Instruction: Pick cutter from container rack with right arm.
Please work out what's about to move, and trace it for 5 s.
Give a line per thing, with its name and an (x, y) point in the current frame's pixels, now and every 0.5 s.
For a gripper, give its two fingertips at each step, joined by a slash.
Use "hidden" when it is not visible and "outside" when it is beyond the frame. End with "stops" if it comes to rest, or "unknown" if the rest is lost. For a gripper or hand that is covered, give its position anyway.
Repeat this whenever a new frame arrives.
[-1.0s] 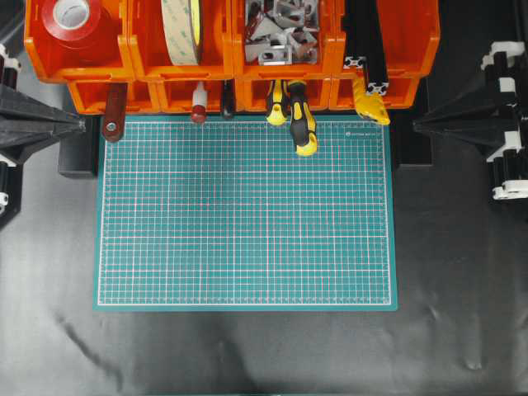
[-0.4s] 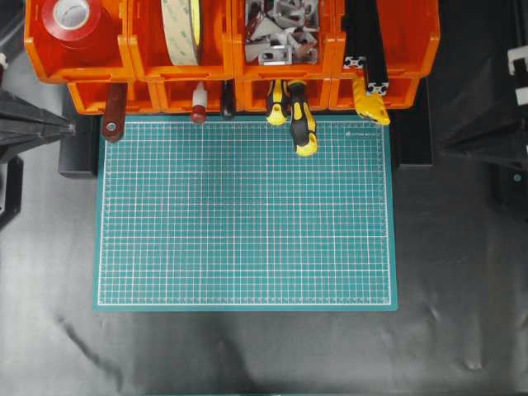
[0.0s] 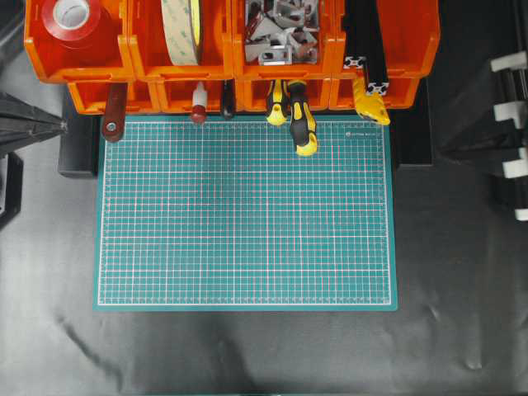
yellow cutter knife: (365, 91) (365, 91) (365, 91) (365, 91) (365, 91) (365, 91) (364, 91) (362, 95) (375, 132) (336, 234) (262, 297)
robot's left gripper: (71, 122)/(70, 129) (72, 130)/(71, 137) (73, 131)/(72, 138) (71, 132)/(70, 138) (72, 136)/(71, 143) (73, 140)/(72, 147) (71, 140)/(70, 147) (71, 140)/(70, 147) (70, 140)/(69, 147) (50, 137)/(48, 144) (41, 136)/(39, 143)
robot's right gripper: (438, 164)/(436, 154) (423, 157)/(423, 148) (411, 185)/(414, 131) (380, 175)/(386, 121) (361, 163)/(368, 111) (359, 152)/(367, 102) (358, 142)/(362, 117) (357, 149)/(361, 123) (367, 185)/(372, 159) (342, 310)/(339, 284) (288, 359)/(274, 342)

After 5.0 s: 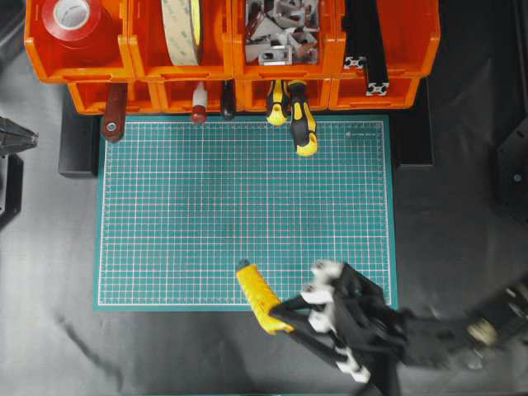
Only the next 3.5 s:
yellow cutter knife: (262, 298) (230, 237) (235, 234) (235, 227) (232, 217) (241, 224) (232, 237) (232, 237)
robot's right gripper: (287, 358)/(274, 341) (247, 287)/(233, 269) (259, 282)/(244, 266) (252, 263)/(238, 246) (259, 258)/(245, 242) (277, 279)/(247, 240) (297, 271)/(276, 224) (330, 255)/(319, 195)

